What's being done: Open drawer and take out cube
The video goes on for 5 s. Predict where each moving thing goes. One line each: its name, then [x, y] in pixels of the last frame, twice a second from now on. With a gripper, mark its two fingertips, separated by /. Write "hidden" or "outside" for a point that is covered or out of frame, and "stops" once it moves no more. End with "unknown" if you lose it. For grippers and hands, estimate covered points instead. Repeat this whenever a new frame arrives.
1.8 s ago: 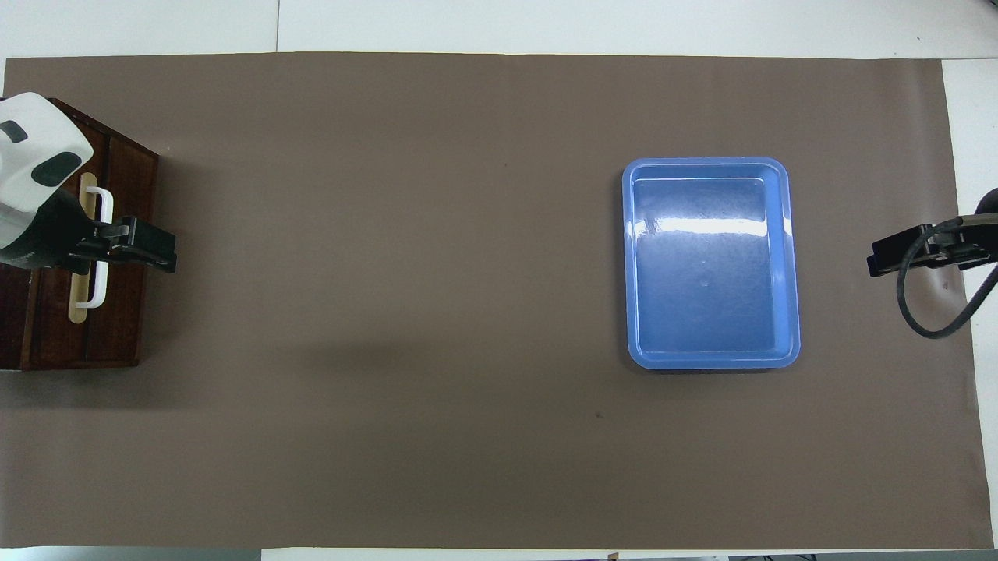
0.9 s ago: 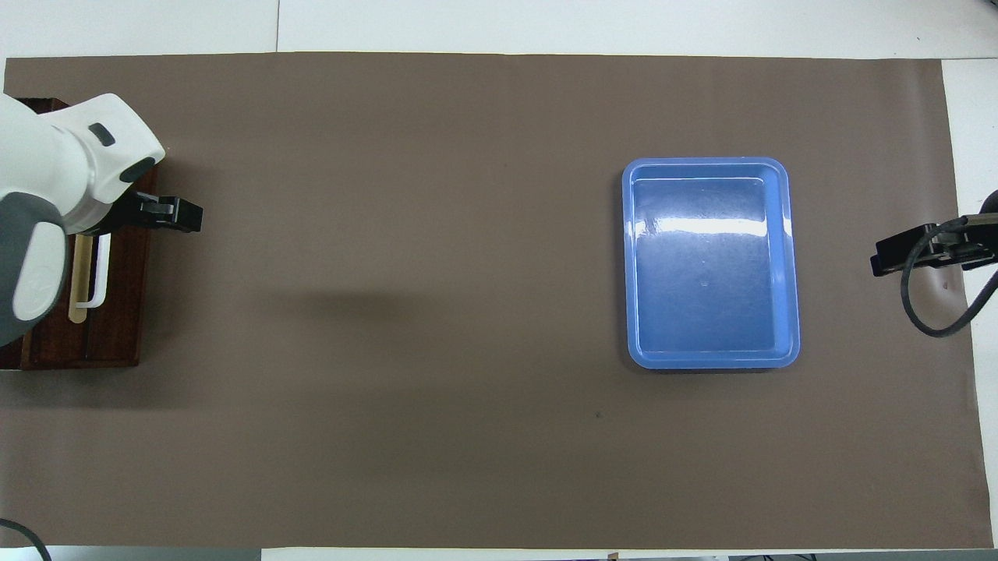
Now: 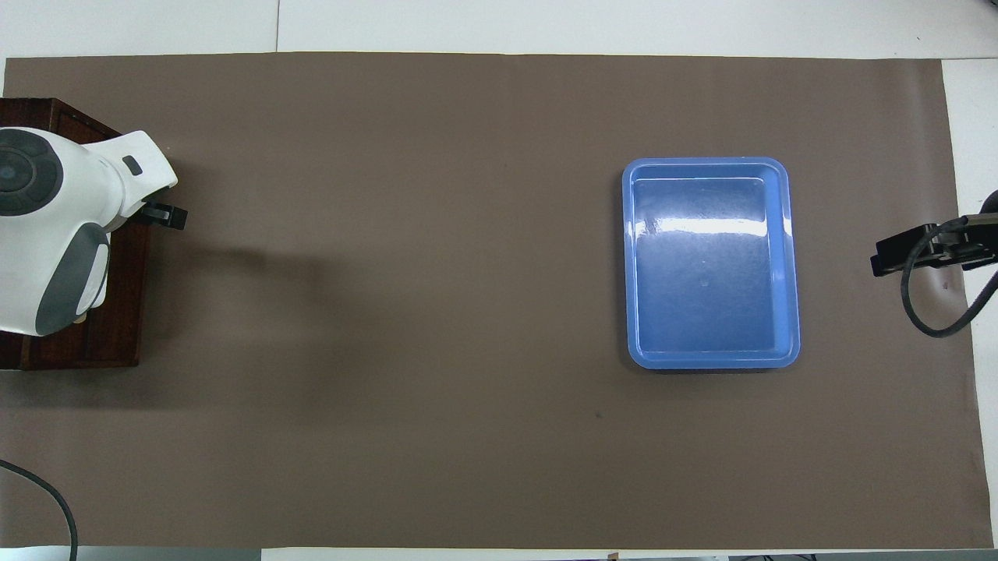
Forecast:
wooden drawer with white handle: [22, 243] [22, 243] [74, 242] [109, 242] stops
yellow cube: hidden hidden hidden hidden [137, 248] [137, 248] [137, 248] [137, 248] [131, 242] [154, 221] [272, 223]
robot's left gripper: [164, 213]/[92, 197] [165, 227]/[95, 212] [229, 224]/[163, 210] [275, 226]/[211, 215] [249, 177]/[175, 188] [145, 158]/[98, 211] [123, 198]/[93, 259] [125, 216]/[112, 279] [134, 233]/[131, 269] [110, 188]/[106, 228] [273, 202]/[275, 240]
robot's right gripper: [962, 259]/[879, 265] [970, 260]/[887, 265] [961, 262]/[879, 268] [960, 263]/[878, 269] [960, 264]/[877, 269] [960, 265]/[877, 268] [912, 288]/[834, 270] [814, 330]/[748, 285] [690, 341]/[645, 280] [559, 356]/[533, 293] [535, 357]/[515, 294]

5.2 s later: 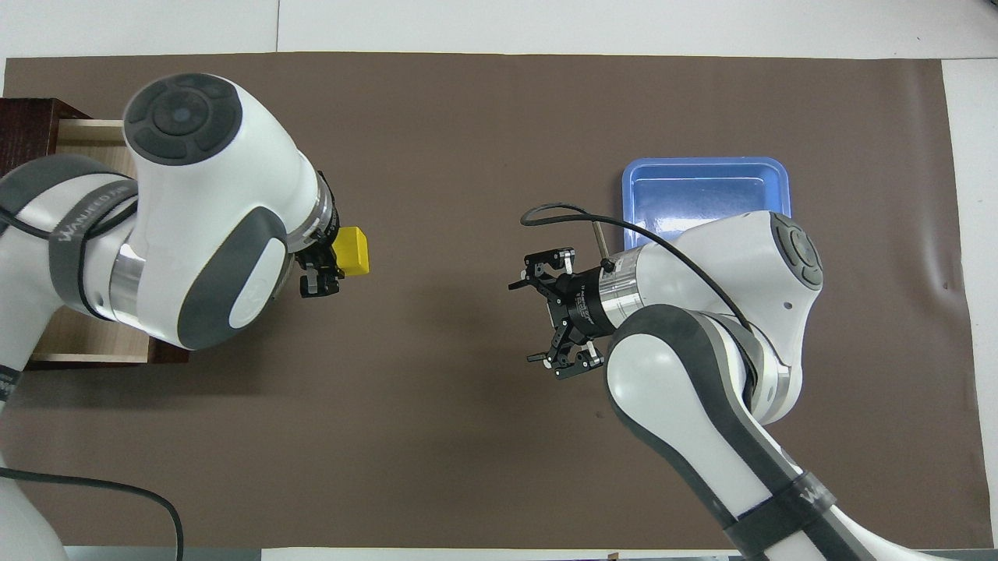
yellow cube: [345, 252] [440, 319] hidden hidden hidden hidden hidden hidden hidden hidden hidden
robot's left gripper: [331, 230]/[333, 269] [424, 293]/[428, 331] [462, 295]/[472, 332] [465, 304]/[474, 341] [466, 306]/[475, 343] [468, 307]/[477, 344] stops
robot's right gripper: [532, 353]/[515, 288] [525, 341]/[516, 275] [517, 344]/[513, 278] [508, 371]/[498, 307] [512, 370]/[501, 306] [516, 365]/[507, 301] [505, 371]/[494, 306] [500, 374]/[489, 310] [499, 371]/[489, 311] [494, 352]/[489, 314] [492, 350]/[487, 311]

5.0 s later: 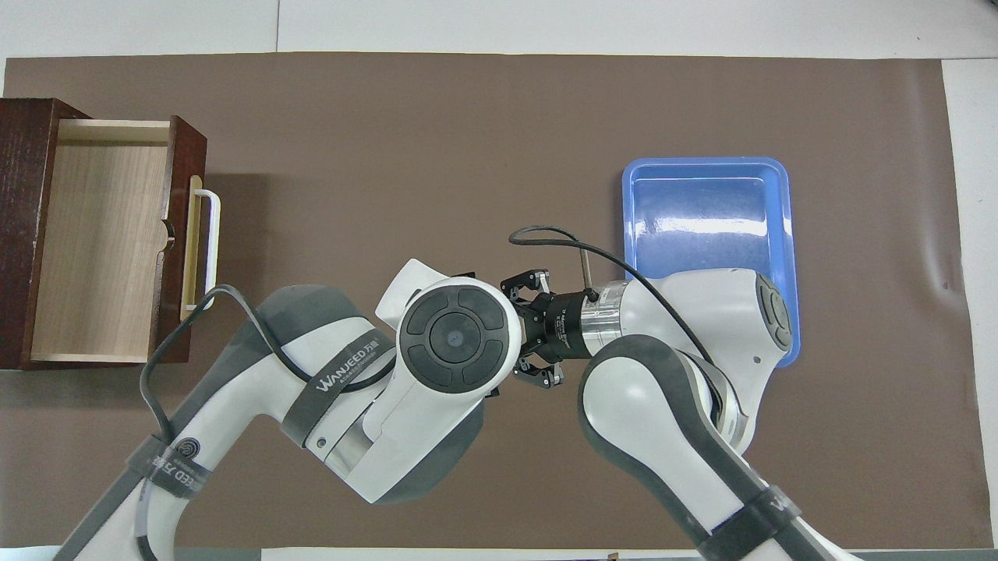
wooden drawer with white handle: [115, 242] [115, 242] [115, 242] [115, 242] [66, 243] [31, 243] [22, 243] stops
yellow cube: hidden [490, 327] [553, 273] [634, 213] [682, 194] [674, 208] [669, 216] stops
robot's left gripper: [473, 311]/[481, 349] [443, 286]/[453, 352] [287, 218]/[302, 281] [191, 195]/[203, 257] [127, 191]/[131, 255] [81, 196]/[81, 260] [73, 197]/[68, 261] [100, 190]/[54, 252] [164, 266]/[85, 296] [192, 271]/[111, 290] [195, 280]/[114, 295]
robot's right gripper: [492, 350]/[487, 311] [494, 345]/[488, 306] [547, 296]/[547, 257] [633, 231]/[636, 193] [681, 211]/[682, 176] [668, 226]/[667, 194] [666, 234]/[665, 202] [662, 237]/[660, 205] [661, 247]/[658, 194] [662, 235]/[659, 180] [692, 213]/[681, 149]

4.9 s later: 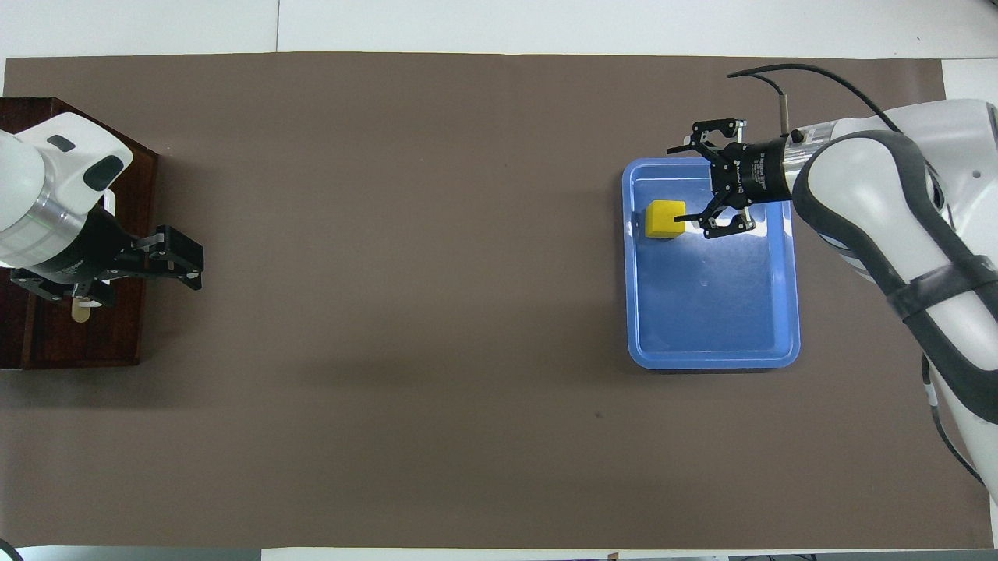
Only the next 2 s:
robot's left gripper: [193, 279]/[113, 295] [187, 280]/[106, 293] [173, 278]/[90, 292] [155, 277]/[71, 294] [155, 278]/[70, 294]
robot's right gripper: [678, 214]/[671, 152] [743, 220]/[713, 155] [849, 243]/[779, 214] [939, 239]/[854, 254] [946, 257]/[863, 270]

